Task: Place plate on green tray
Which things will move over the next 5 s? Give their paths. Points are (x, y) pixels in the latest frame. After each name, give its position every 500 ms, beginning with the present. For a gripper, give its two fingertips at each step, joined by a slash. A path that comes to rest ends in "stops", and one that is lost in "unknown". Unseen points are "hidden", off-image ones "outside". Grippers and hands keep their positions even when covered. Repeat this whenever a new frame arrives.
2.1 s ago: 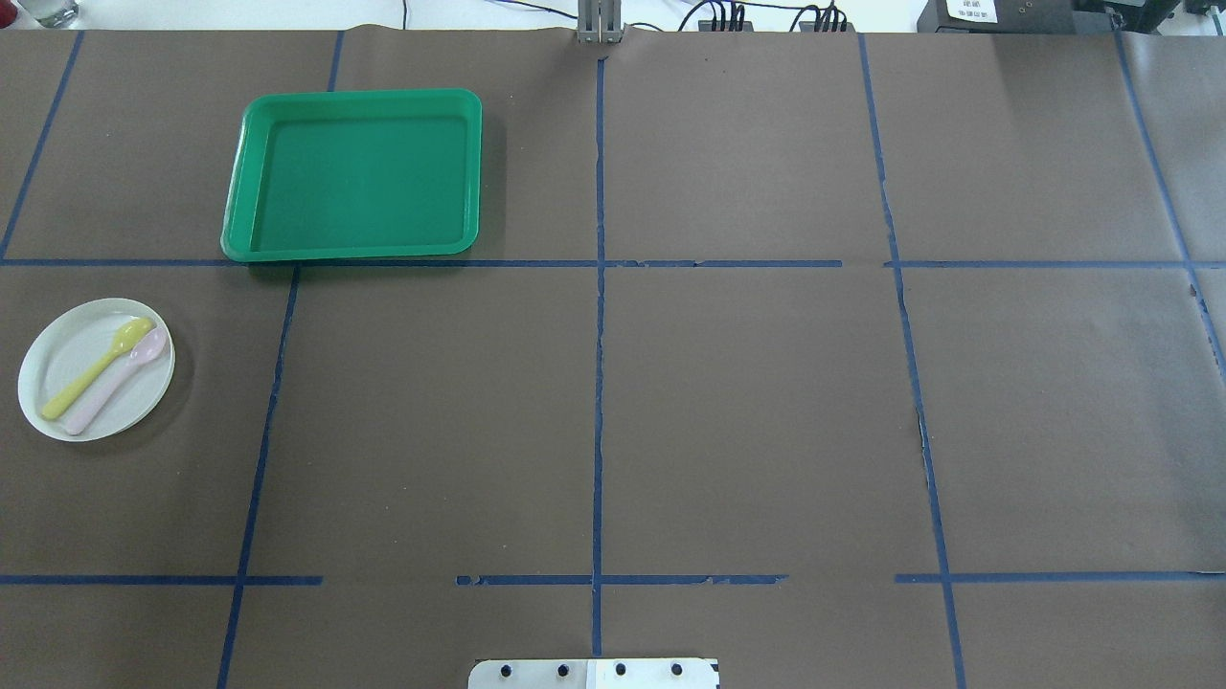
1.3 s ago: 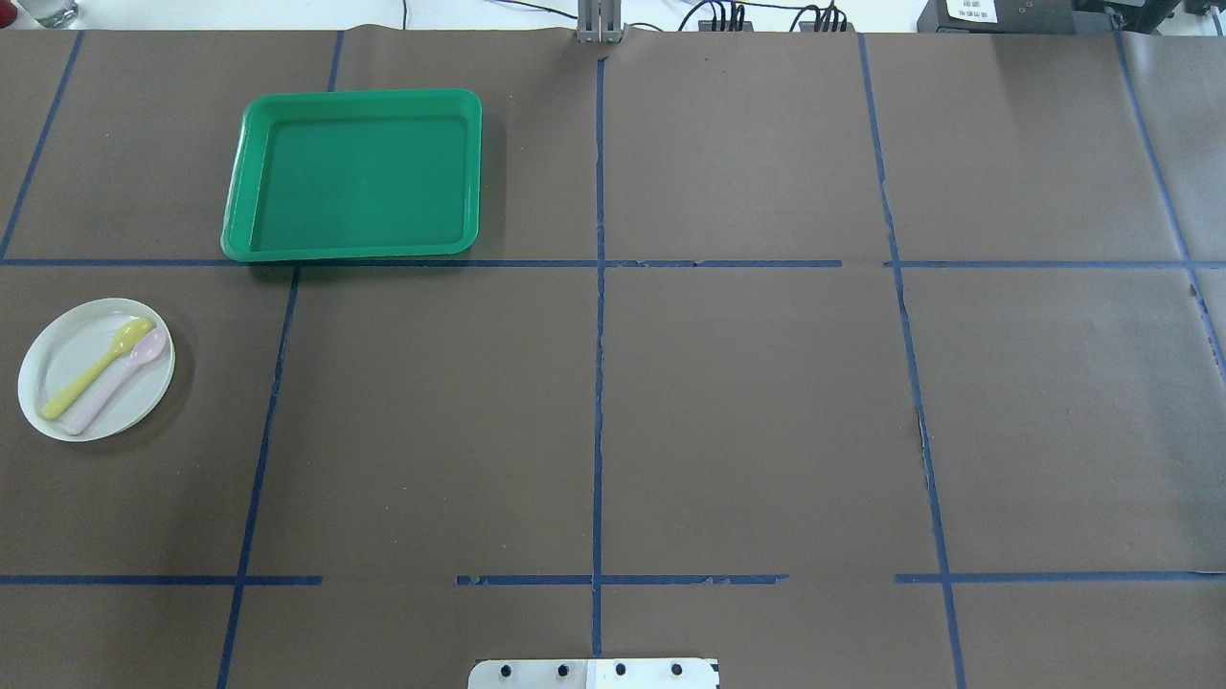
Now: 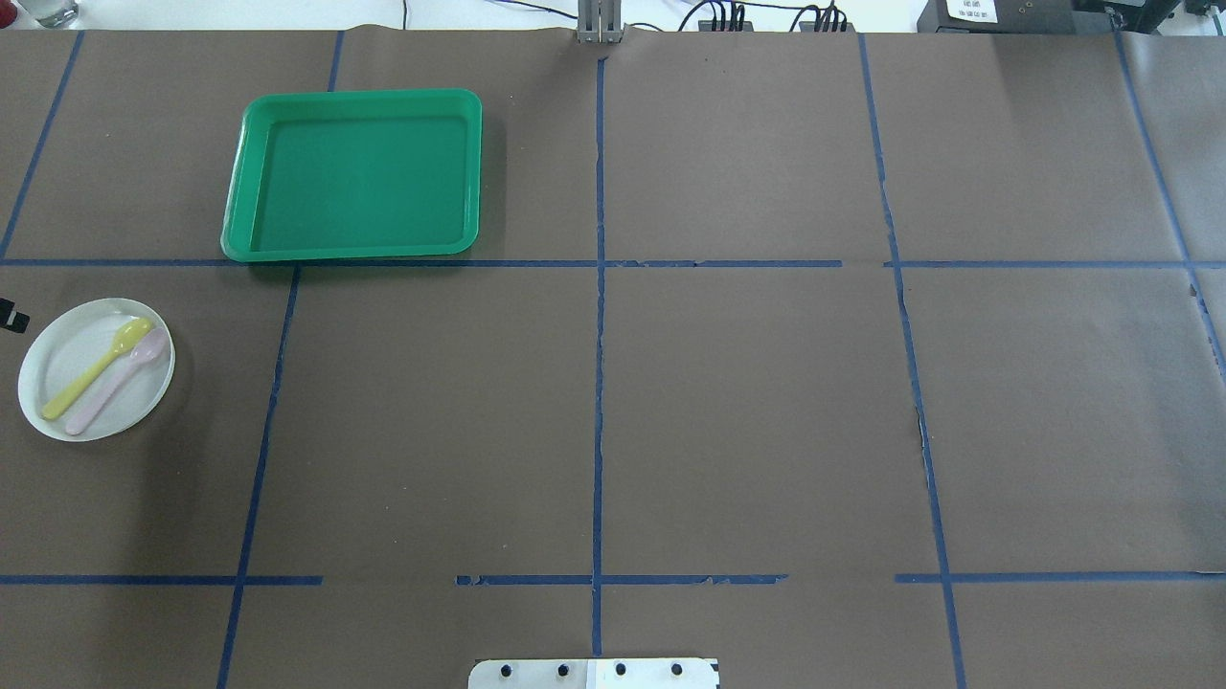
white round plate: (96, 369) (96, 369) (99, 371) (103, 372) (107, 373) (99, 340) (127, 277) (222, 189) (281, 171) (319, 168) (357, 165)
yellow plastic spoon: (98, 367) (98, 367) (100, 368) (103, 369) (105, 369) (98, 339) (124, 279) (216, 190) (275, 172) (312, 170) (350, 169)
pink plastic fork: (115, 381) (115, 381) (120, 381) (125, 381) (130, 381) (127, 347) (158, 282) (251, 188) (307, 169) (343, 166) (379, 164)
black robot gripper: (27, 323)/(6, 358) (57, 347)/(34, 375) (59, 353)/(42, 374) (56, 356)/(46, 370) (54, 360)/(50, 366) (42, 333)/(40, 339) (66, 278)/(63, 284) (158, 198)/(154, 203) (219, 184)/(215, 188) (260, 186)/(255, 189) (301, 187)/(295, 191)

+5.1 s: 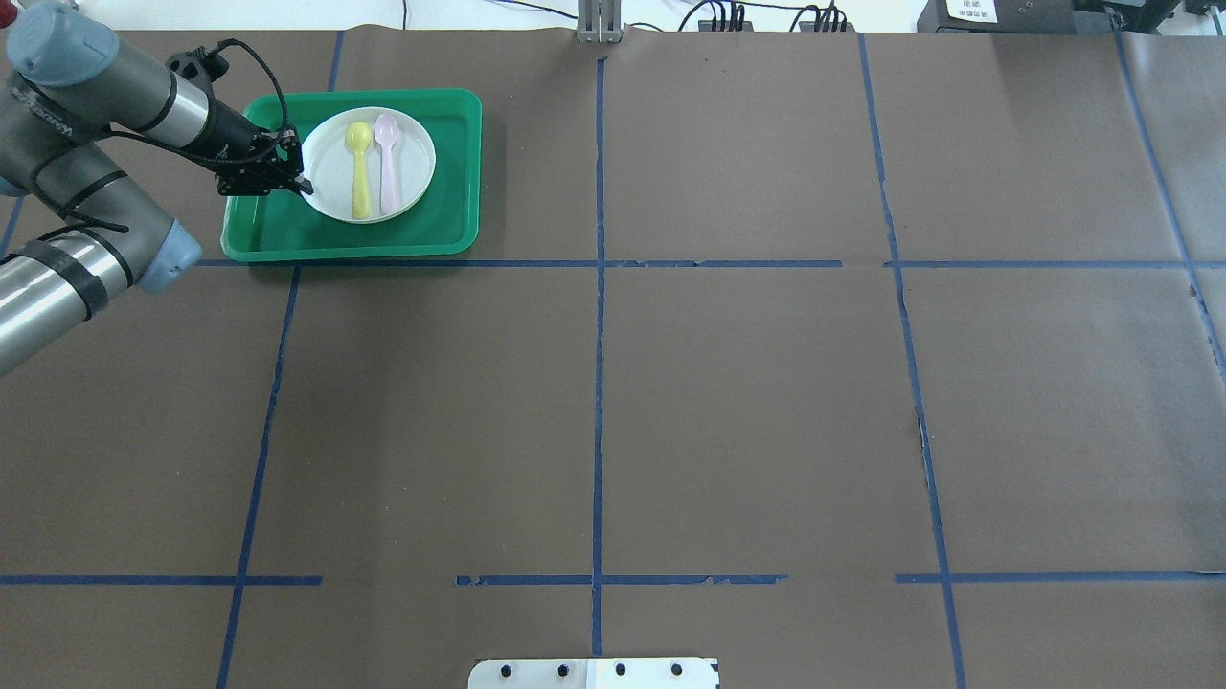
black robot gripper: (312, 188)/(306, 191) (306, 166)/(272, 189) (284, 143)/(227, 177) (236, 119)/(167, 145) outside outside outside outside outside outside outside

